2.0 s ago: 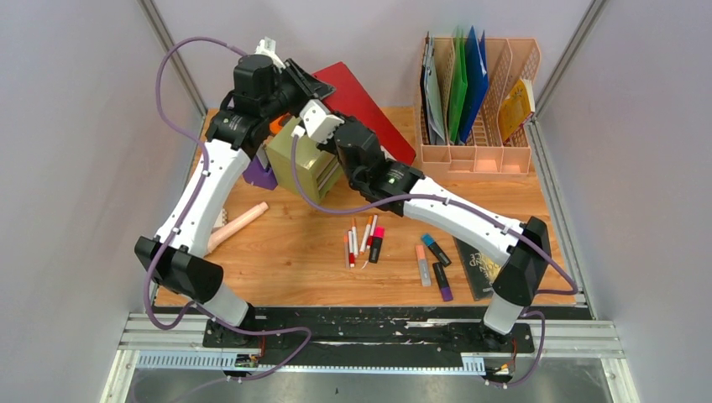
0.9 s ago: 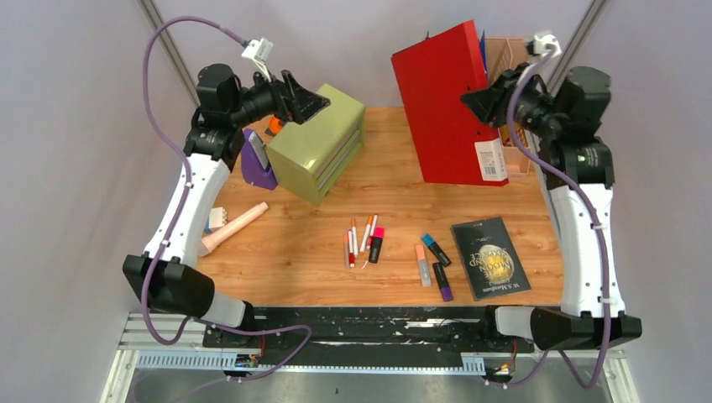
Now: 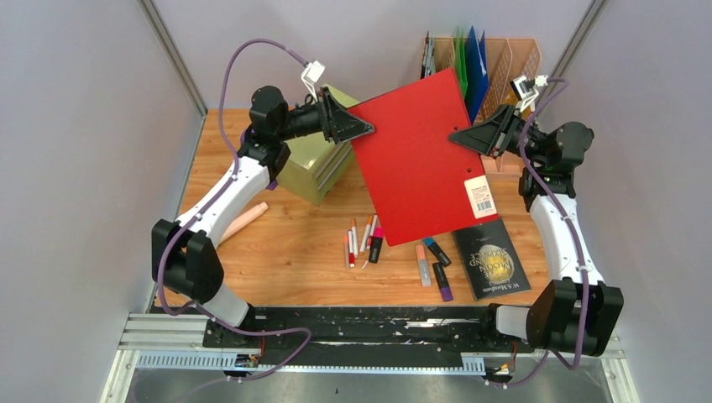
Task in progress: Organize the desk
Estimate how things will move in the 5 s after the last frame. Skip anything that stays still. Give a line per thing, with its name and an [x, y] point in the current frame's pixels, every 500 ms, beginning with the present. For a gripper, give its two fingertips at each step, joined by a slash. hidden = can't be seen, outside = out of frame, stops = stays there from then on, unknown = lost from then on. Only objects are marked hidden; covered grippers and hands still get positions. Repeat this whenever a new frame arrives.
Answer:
red folder: [421, 157] [401, 173] [397, 183] [398, 185] [395, 188] [398, 187] [430, 153] [489, 88] [533, 40] [533, 42] [519, 55]
robot's left gripper: [371, 123]/[375, 127] [369, 134]/[369, 134] [367, 148]/[367, 148] [367, 147]/[367, 147] [365, 151]/[365, 151] [368, 149]/[368, 149] [353, 126]/[361, 142] [335, 123]/[352, 137] stops
robot's right gripper: [450, 134]/[450, 133] [444, 144]/[446, 137] [432, 170]/[434, 156] [424, 189]/[426, 178] [427, 186]/[429, 176] [426, 188]/[426, 183] [431, 179]/[433, 174] [484, 104]/[491, 101] [552, 27]/[563, 25] [543, 39]/[552, 39] [520, 63]/[527, 63]

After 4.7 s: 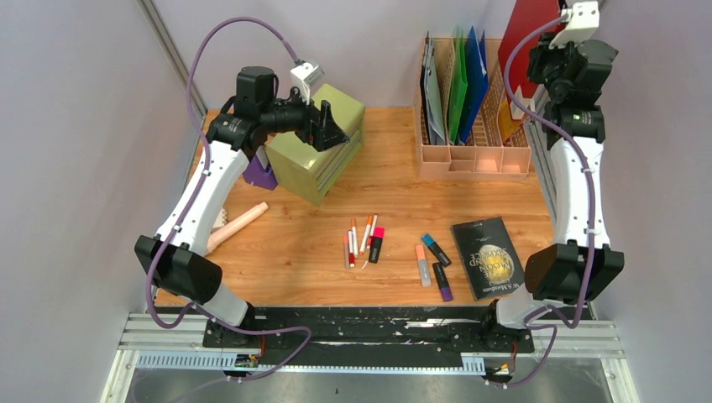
red folder: [528, 48] [515, 59] [511, 66] [507, 74] [502, 81] [499, 86] stops
robot's left gripper: [331, 123]/[350, 138] [332, 123]/[350, 138] [336, 127]/[353, 140] [338, 129]/[354, 141] [339, 131]/[355, 142] [338, 136]/[354, 148] [339, 155]/[354, 176] [365, 190]/[375, 218] [363, 195]/[374, 223] stops
robot's right gripper: [535, 50]/[543, 49] [516, 66]/[523, 66] [504, 87]/[511, 87] [505, 86]/[512, 86] [499, 95]/[506, 95] [491, 98]/[523, 97] [489, 186]/[521, 178] [487, 249]/[512, 240] [485, 253]/[506, 248] [473, 228]/[489, 222] [461, 218]/[485, 207]

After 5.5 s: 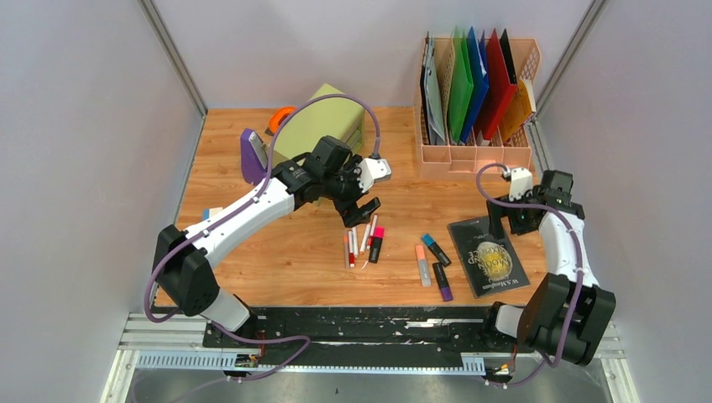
black book with gold emblem: [488, 256] [488, 256] [484, 254] [476, 249] [466, 243] [457, 238] [448, 229] [440, 219] [436, 215] [436, 216] [431, 209]
robot's left gripper: [359, 192]/[370, 221] [359, 192]/[370, 221] [360, 195]/[370, 223] [375, 192]/[388, 215] [384, 206]/[402, 219] [392, 209]/[412, 218] [408, 210]/[426, 219] [401, 215]/[420, 225] [383, 208]/[405, 219] [391, 207]/[411, 216] [394, 214]/[414, 222]
robot's right gripper: [490, 230]/[520, 222] [505, 280]/[531, 265] [499, 284]/[522, 269] [480, 263]/[500, 250] [462, 238]/[481, 228] [490, 233]/[516, 221] [487, 261]/[510, 250] [478, 229]/[500, 223] [475, 205]/[498, 205] [460, 211]/[477, 216] [466, 200]/[468, 202]

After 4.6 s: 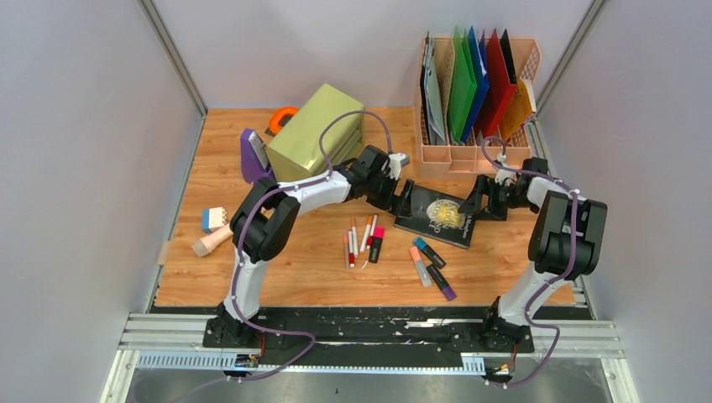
black book with gold emblem: [436, 216] [431, 208] [425, 193] [416, 191] [411, 193] [406, 197] [401, 199] stops
robot's left gripper: [391, 208]/[412, 217] [394, 214]/[414, 222] [392, 219]/[412, 226] [394, 224]/[413, 231] [388, 214]/[408, 221] [379, 193]/[399, 202] [374, 186]/[393, 200] [373, 178]/[386, 198] [386, 158]/[388, 186] [389, 175]/[383, 197] [390, 176]/[386, 189]
robot's right gripper: [459, 210]/[475, 216] [466, 198]/[468, 200] [451, 171]/[453, 171] [423, 160]/[423, 160] [415, 162]/[416, 161] [410, 166]/[411, 165] [400, 169]/[400, 169] [389, 176]/[389, 175] stops

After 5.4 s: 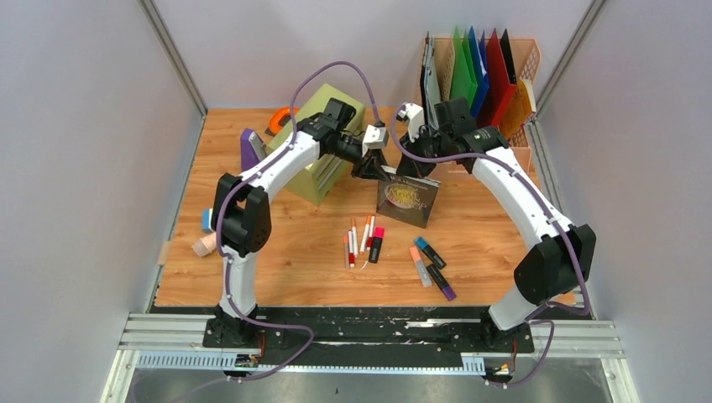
black book with gold emblem: [407, 198] [408, 187] [392, 174] [375, 149] [382, 167] [386, 165] [391, 164] [404, 165] [421, 157] [427, 151] [427, 151]
robot's left gripper: [392, 176]/[391, 180] [393, 168]/[393, 173] [381, 155]/[382, 160] [365, 125]/[370, 127] [369, 142]/[373, 141] [376, 143]/[381, 141] [378, 145]/[382, 143] [381, 140]/[397, 133] [365, 118]/[382, 116] [369, 143]/[384, 141] [391, 153]/[402, 151]
robot's right gripper: [397, 174]/[398, 173] [407, 169]/[420, 158] [413, 156]/[435, 140] [407, 153]/[429, 140] [391, 173]/[410, 164] [377, 189]/[397, 174] [393, 184]/[402, 177] [408, 175]/[412, 172] [427, 163]/[432, 160] [441, 148]/[445, 149] [446, 149]/[448, 151]

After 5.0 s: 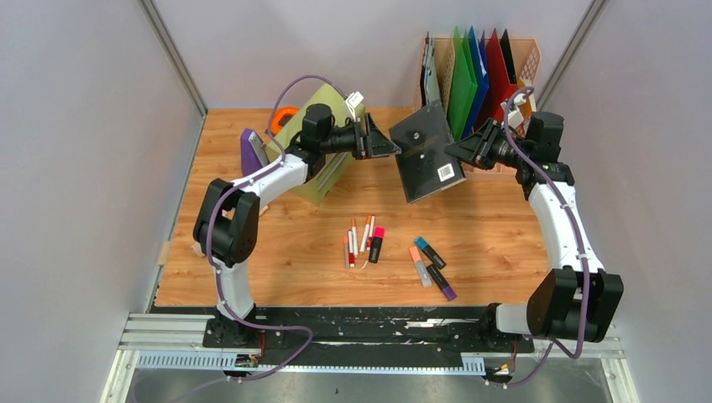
black book with gold emblem: [427, 151] [425, 152] [424, 153] [423, 173] [421, 190] [420, 191] [419, 192] [429, 179] [457, 151] [533, 95] [574, 66]
robot's left gripper: [390, 153]/[401, 151] [401, 156]/[409, 154] [404, 153]/[405, 152] [406, 167]/[406, 167] [402, 178]/[402, 179] [399, 179]/[399, 180] [400, 179]/[400, 181] [401, 180]/[401, 182] [389, 156]/[397, 168] [371, 142]/[382, 156] [364, 145]/[376, 160]
robot's right gripper: [447, 148]/[449, 150] [447, 147]/[448, 149] [447, 155]/[449, 157] [444, 160]/[452, 157] [444, 169]/[448, 166] [442, 172]/[444, 169] [436, 174]/[439, 170] [436, 176]/[438, 174] [469, 140]/[473, 137] [577, 69]/[585, 68] [609, 53]/[616, 55]

